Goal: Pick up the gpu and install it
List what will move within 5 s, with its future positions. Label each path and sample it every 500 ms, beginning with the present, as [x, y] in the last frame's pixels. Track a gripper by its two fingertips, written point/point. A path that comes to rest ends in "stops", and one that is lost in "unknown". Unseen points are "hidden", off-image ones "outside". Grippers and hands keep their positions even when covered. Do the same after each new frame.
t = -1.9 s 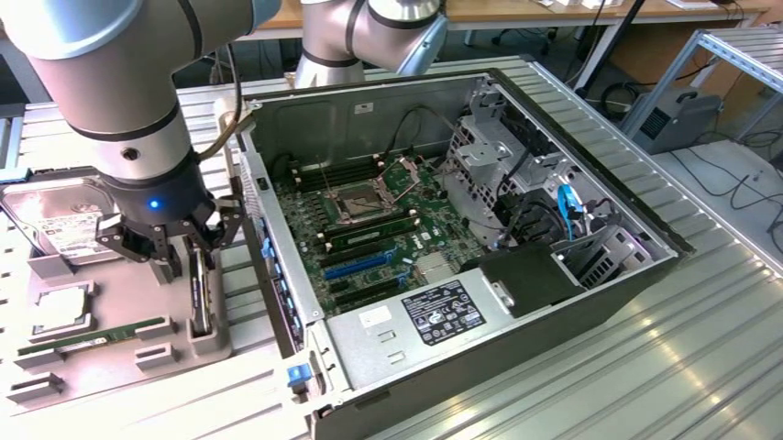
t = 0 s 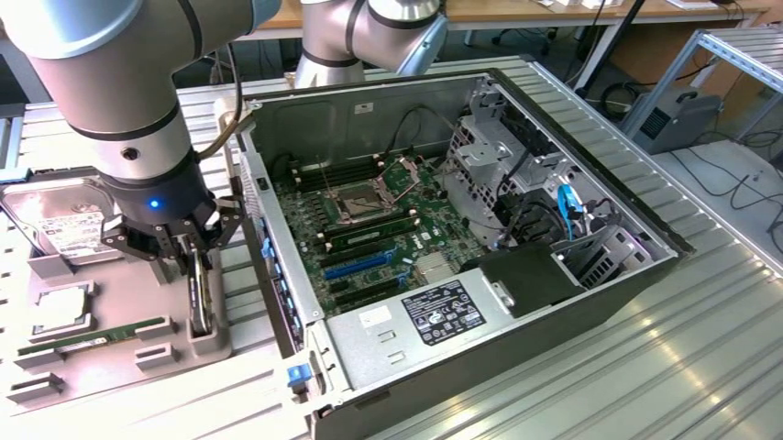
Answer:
graphics card: [199, 286] [199, 286] [199, 286] [199, 286] [199, 285] [198, 284] [198, 283] [197, 282] [195, 277] [193, 270] [190, 265]
gripper: [204, 266]/[187, 269] [204, 266]/[187, 269] [204, 266]/[187, 269] [204, 265]/[187, 269] [204, 264]/[187, 268] [203, 263]/[186, 267] [203, 262]/[186, 266] [203, 261]/[185, 265] [203, 261]/[185, 264] [200, 253]/[182, 256] [196, 241]/[177, 245]

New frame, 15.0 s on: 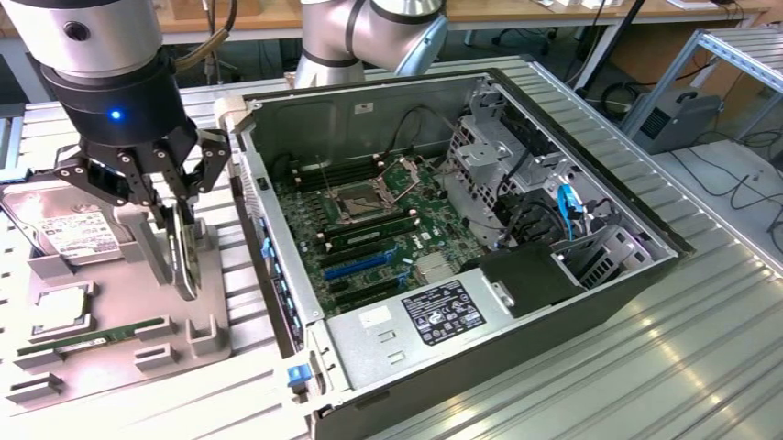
graphics card: [182, 246] [182, 245] [181, 244] [180, 243] [180, 241] [179, 238] [177, 235] [175, 231] [172, 226] [171, 222] [169, 218]
gripper: [188, 218]/[167, 222] [187, 216]/[166, 220] [186, 214]/[166, 218] [186, 213]/[165, 216] [185, 212]/[165, 216] [184, 209]/[165, 212] [183, 206]/[163, 210] [181, 203]/[162, 206] [179, 195]/[159, 199] [177, 191]/[157, 194] [176, 187]/[156, 190]

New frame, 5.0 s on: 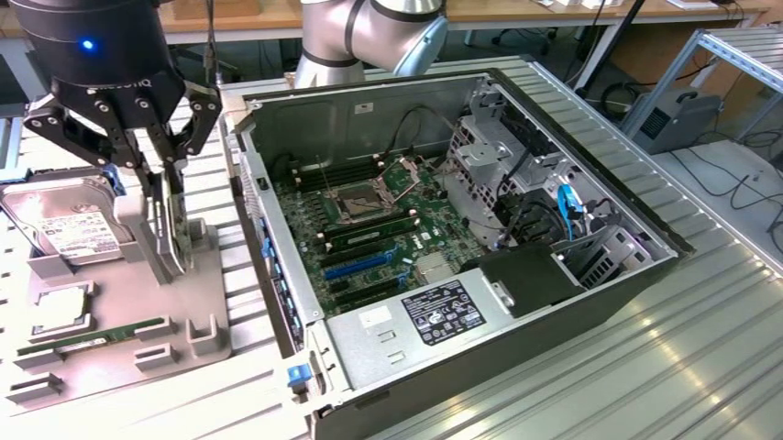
graphics card: [169, 218] [168, 214] [167, 211] [166, 208] [165, 205] [164, 203] [164, 200] [163, 197] [162, 195] stops
gripper: [176, 187]/[156, 190] [175, 183]/[154, 186] [174, 180]/[153, 183] [172, 177]/[151, 180] [171, 173]/[150, 176] [170, 171]/[149, 174] [169, 168]/[147, 171] [168, 165]/[146, 168] [167, 162]/[145, 165] stops

